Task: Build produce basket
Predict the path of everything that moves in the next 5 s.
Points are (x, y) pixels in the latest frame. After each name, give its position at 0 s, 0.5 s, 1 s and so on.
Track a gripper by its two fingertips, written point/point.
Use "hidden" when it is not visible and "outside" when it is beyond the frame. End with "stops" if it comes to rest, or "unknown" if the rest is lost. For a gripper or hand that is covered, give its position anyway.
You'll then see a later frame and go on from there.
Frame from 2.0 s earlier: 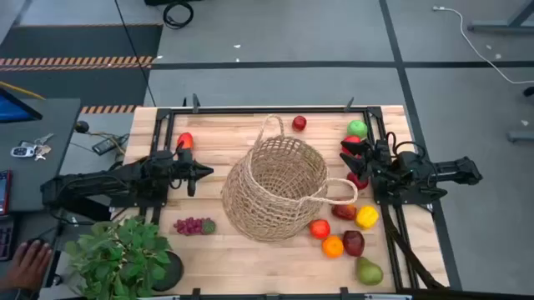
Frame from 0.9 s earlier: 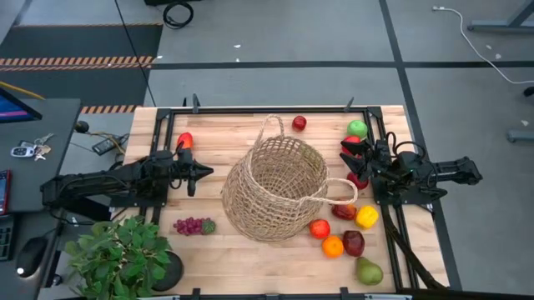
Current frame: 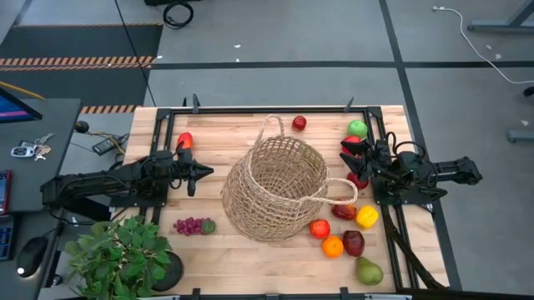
robot's left gripper: (213, 171)/(213, 172) (214, 169)/(214, 170) (211, 149)/(211, 150) (196, 126)/(197, 127) (205, 123)/(206, 123) (196, 130)/(206, 130) (195, 136)/(209, 136) (182, 144)/(197, 145) (178, 144)/(193, 145) (176, 146)/(192, 147) (176, 149)/(191, 150)

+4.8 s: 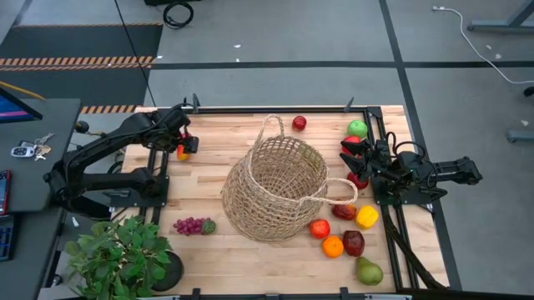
red-yellow mango: (185, 146) (185, 146) (185, 146) (185, 146) (185, 146) (185, 147) (187, 146) (197, 141) (213, 126) (230, 111) (238, 92)
robot's left gripper: (176, 148)/(191, 149) (175, 148)/(190, 148) (177, 144)/(192, 143) (178, 140)/(192, 141) (176, 146)/(191, 147) (180, 148)/(194, 149) (181, 149)/(194, 150) (198, 142)/(209, 140) (230, 130)/(235, 128) (239, 115)/(236, 113) (234, 91)/(226, 92)

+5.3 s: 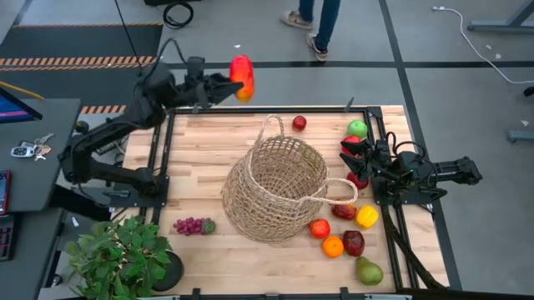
red-yellow mango: (242, 78) (263, 79) (277, 113) (280, 121) (289, 122) (303, 132) (292, 156) (288, 160) (304, 137) (292, 160) (288, 172)
robot's left gripper: (245, 80)/(243, 84) (263, 80)/(265, 93) (277, 102)/(275, 122) (280, 112)/(276, 122) (290, 108)/(288, 132) (302, 123)/(303, 141) (287, 153)/(288, 170) (285, 158)/(285, 176) (303, 124)/(300, 141) (293, 149)/(284, 162) (287, 165)/(277, 178)

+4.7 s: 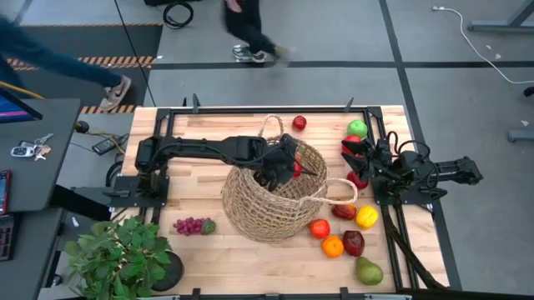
red-yellow mango: (291, 165) (286, 177) (261, 186) (251, 188) stops
robot's left gripper: (291, 156)/(281, 169) (286, 165)/(277, 180) (286, 159)/(279, 180) (284, 108)/(290, 129) (266, 100)/(269, 113) (247, 104)/(251, 111) (222, 117)/(224, 119) (204, 122)/(205, 123) (198, 129)/(198, 129) (202, 137)/(202, 138) (204, 143)/(204, 144)
robot's right gripper: (341, 152)/(341, 141) (340, 152)/(341, 141) (340, 153)/(341, 141) (340, 153)/(341, 141) (340, 153)/(341, 141) (349, 145)/(344, 138) (363, 126)/(360, 120) (365, 118)/(367, 112) (362, 100)/(370, 91) (347, 94)/(359, 84) (330, 110)/(340, 98)

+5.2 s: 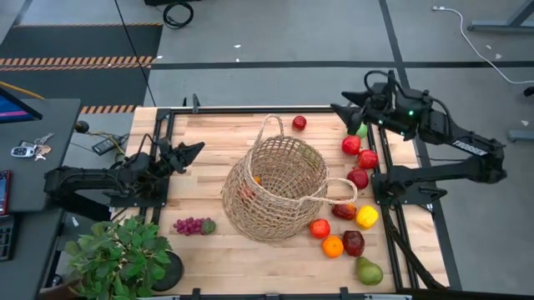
red apple: (351, 145) (351, 145) (351, 145) (351, 145) (351, 145) (351, 145) (351, 145) (348, 147) (344, 148) (342, 149) (335, 150)
robot's left gripper: (205, 144)/(205, 144) (211, 157)/(211, 158) stops
robot's right gripper: (330, 103)/(341, 92) (333, 95)/(349, 87) (336, 111)/(351, 103) (341, 129)/(359, 120) (342, 136)/(361, 129) (342, 145)/(362, 138) (339, 145)/(359, 142) (339, 145)/(359, 143) (334, 149)/(354, 148) (330, 151)/(348, 151) (324, 152)/(340, 153)

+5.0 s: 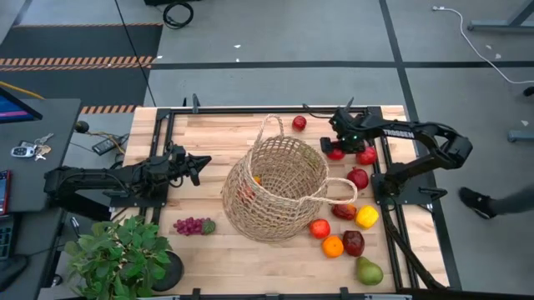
red apple: (335, 150) (330, 133) (334, 110) (338, 86) (336, 81) (317, 83) (301, 92) (283, 122) (280, 145) (272, 164) (270, 177)
robot's right gripper: (324, 152)/(340, 153) (317, 132)/(330, 135) (312, 113)/(318, 118) (333, 78)/(323, 82) (336, 77)/(323, 76) (308, 93)/(305, 72) (289, 107)/(293, 75) (275, 140)/(273, 111) (278, 160)/(271, 137) (270, 176)/(266, 155) (268, 190)/(268, 172)

